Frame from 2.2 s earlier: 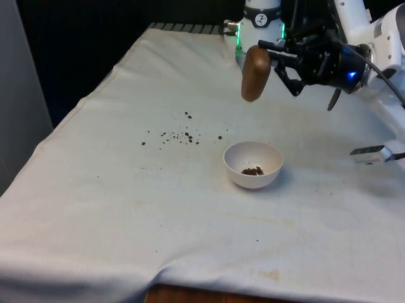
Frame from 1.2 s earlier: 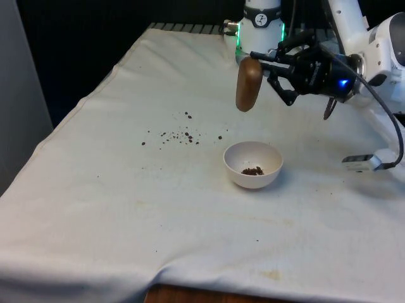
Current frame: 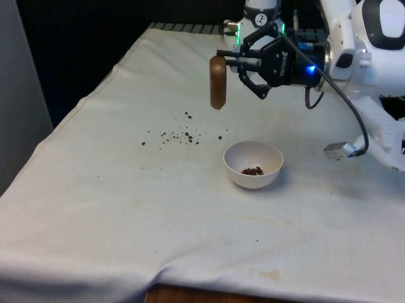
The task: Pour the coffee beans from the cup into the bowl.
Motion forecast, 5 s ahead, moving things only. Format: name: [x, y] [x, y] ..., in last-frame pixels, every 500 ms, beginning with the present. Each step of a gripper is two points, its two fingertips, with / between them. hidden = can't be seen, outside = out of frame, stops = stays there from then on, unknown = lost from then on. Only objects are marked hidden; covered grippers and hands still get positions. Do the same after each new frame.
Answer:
small wooden cup: [218, 82] [204, 72] [189, 61] [177, 56] [169, 60] [160, 64] [153, 72] [147, 83] [142, 94] [141, 100] [141, 105]
black two-finger gripper: [218, 53]/[217, 62] [202, 43]/[201, 51] [186, 32]/[186, 40] [172, 28]/[173, 36] [162, 32]/[164, 40] [151, 37]/[154, 45] [142, 47]/[145, 55] [134, 59]/[138, 66] [127, 72]/[133, 79] [126, 80]/[132, 86] [125, 86]/[131, 92]

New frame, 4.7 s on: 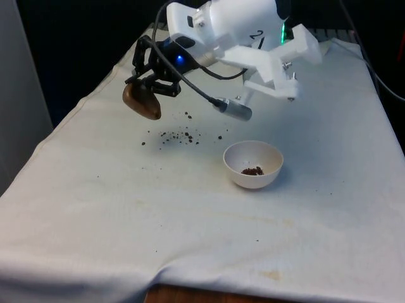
small wooden cup: [142, 101] [141, 107] [136, 111] [136, 114] [138, 119] [140, 125] [143, 130] [146, 136] [152, 139] [159, 141] [160, 144]
black two-finger gripper: [126, 81]/[132, 88] [124, 89]/[131, 95] [119, 94]/[126, 100] [119, 99]/[126, 104] [120, 105]/[127, 110] [122, 111]/[129, 116] [125, 118]/[131, 122] [128, 125]/[134, 129] [133, 129]/[139, 134] [140, 133]/[146, 136] [140, 134]/[147, 137]

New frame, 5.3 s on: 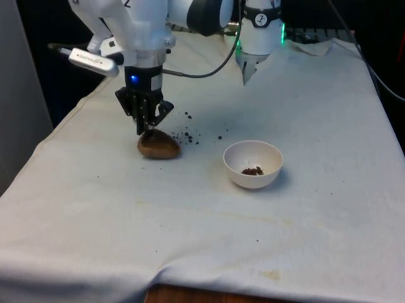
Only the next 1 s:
black two-finger gripper: [139, 134]/[147, 137] [128, 124]/[158, 137] [123, 110]/[159, 123]

